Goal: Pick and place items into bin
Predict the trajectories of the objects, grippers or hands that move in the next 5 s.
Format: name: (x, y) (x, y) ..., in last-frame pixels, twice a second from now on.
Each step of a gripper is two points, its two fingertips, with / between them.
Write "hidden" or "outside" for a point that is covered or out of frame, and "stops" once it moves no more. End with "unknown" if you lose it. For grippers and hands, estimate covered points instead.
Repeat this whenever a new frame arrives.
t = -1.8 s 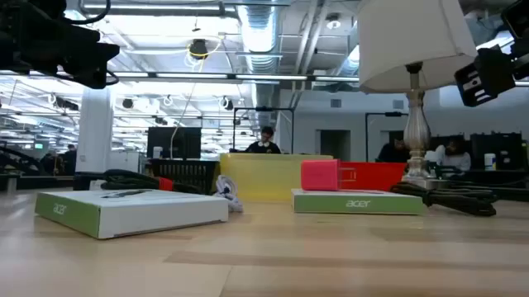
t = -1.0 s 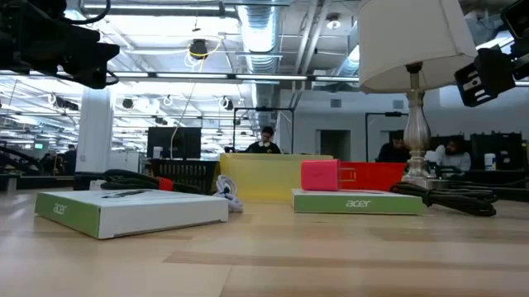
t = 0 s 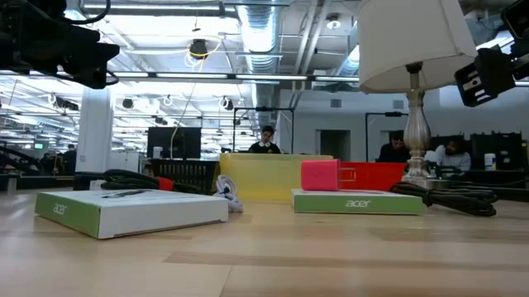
robot's left gripper: (116, 50)/(98, 39) (116, 50)/(98, 39) (116, 50)/(98, 39) (116, 49)/(98, 38) (120, 47)/(104, 37) (132, 39)/(128, 30) (141, 59)/(140, 50) (132, 79)/(132, 71) (117, 113)/(117, 108) (100, 138)/(94, 136) (97, 138)/(90, 131)

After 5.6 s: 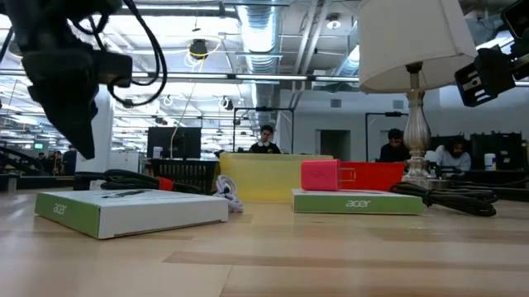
black charger with white label: (89, 183) (89, 183) (89, 183) (88, 183) (87, 183) (87, 183) (87, 183) (89, 183) (93, 179) (97, 173) (101, 167)
robot's left gripper: (91, 159)/(90, 154) (93, 168)/(91, 164) (97, 168)/(95, 164) (93, 174)/(90, 171) (98, 182)/(94, 180) (95, 183)/(84, 184) (95, 196)/(80, 198) (95, 196)/(81, 198) (94, 197)/(85, 198) (95, 193)/(87, 193) (100, 175)/(92, 175)

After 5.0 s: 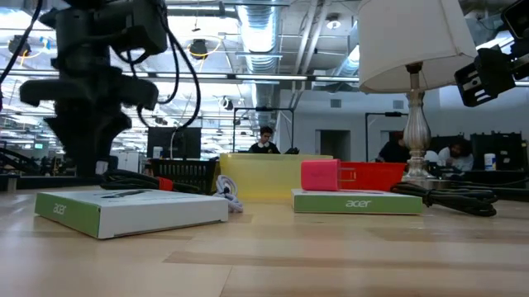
black charger with white label: (101, 167) (148, 128) (191, 108) hidden hidden hidden hidden hidden hidden hidden hidden
robot's left gripper: (100, 175)/(92, 175) (149, 134)/(143, 137) (192, 114)/(188, 117) (201, 117)/(198, 120) (202, 117)/(200, 119) (191, 116)/(187, 116) (148, 141)/(141, 141) (121, 129)/(113, 126) (141, 114)/(137, 108) stops
robot's right gripper: outside/(484, 53) outside/(484, 53) outside/(484, 53) outside/(484, 53) outside/(484, 53) outside/(484, 53) outside/(484, 53) outside/(484, 53) outside/(483, 53) outside outside

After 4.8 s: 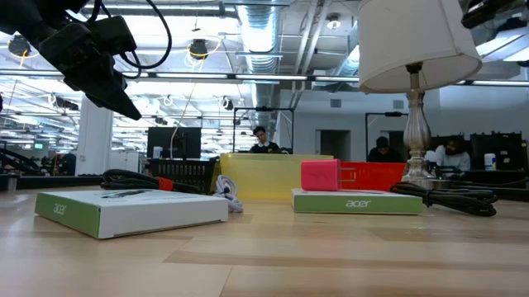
robot's right gripper: outside outside/(433, 4) (427, 39)/(415, 59) (412, 78)/(405, 93) (394, 84)/(388, 96) (373, 124)/(372, 132) (350, 135)/(351, 141) (338, 161)/(340, 163) (324, 175)/(328, 175) stops

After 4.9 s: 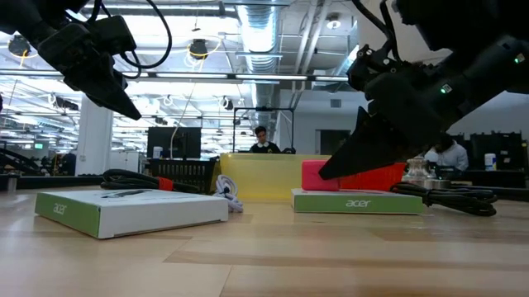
pink wall charger: (322, 175) (322, 175) (322, 175) (321, 174) (309, 162) (278, 127) (254, 101) (250, 94) (247, 88) (245, 85) (243, 81)
robot's left gripper: (139, 117)/(134, 112) (139, 117)/(134, 111) (140, 116)/(135, 111) (140, 116)/(135, 110) (152, 103)/(148, 95) (170, 76)/(168, 66) (176, 95)/(180, 89) (181, 117)/(186, 112) (193, 101)/(195, 88) (198, 88)/(203, 64) (194, 91)/(202, 61)
robot's right gripper: (322, 176)/(326, 177) (322, 177)/(327, 179) (322, 177)/(327, 178) (322, 176)/(326, 178) (318, 171)/(322, 173) (275, 129)/(281, 131) (250, 94)/(256, 95) (248, 90)/(254, 90) (250, 93)/(256, 93) (250, 93)/(256, 93) (246, 85)/(252, 86)

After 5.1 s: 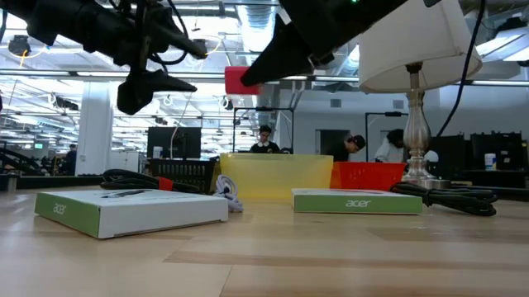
pink wall charger: (243, 81) (231, 58) (225, 43) (225, 45) (226, 49) (227, 50) (229, 50) (230, 65) (217, 112) (192, 137) (187, 142)
robot's left gripper: (197, 86)/(204, 55) (208, 59)/(212, 24) (209, 55)/(213, 20) (216, 57)/(222, 22) (233, 67)/(241, 30) (234, 63)/(239, 35) (235, 59)/(238, 36) (235, 78)/(240, 58) (214, 125)/(221, 114) (190, 145)/(198, 139) (184, 146)/(193, 143)
robot's right gripper: (244, 81)/(250, 81) (233, 59)/(239, 60) (226, 40)/(233, 41) (227, 50)/(233, 49) (229, 53)/(235, 52) (230, 53)/(235, 52) (230, 53)/(237, 51) (270, 70)/(277, 57) (303, 92)/(309, 79) (310, 96)/(316, 83) (308, 98)/(315, 86)

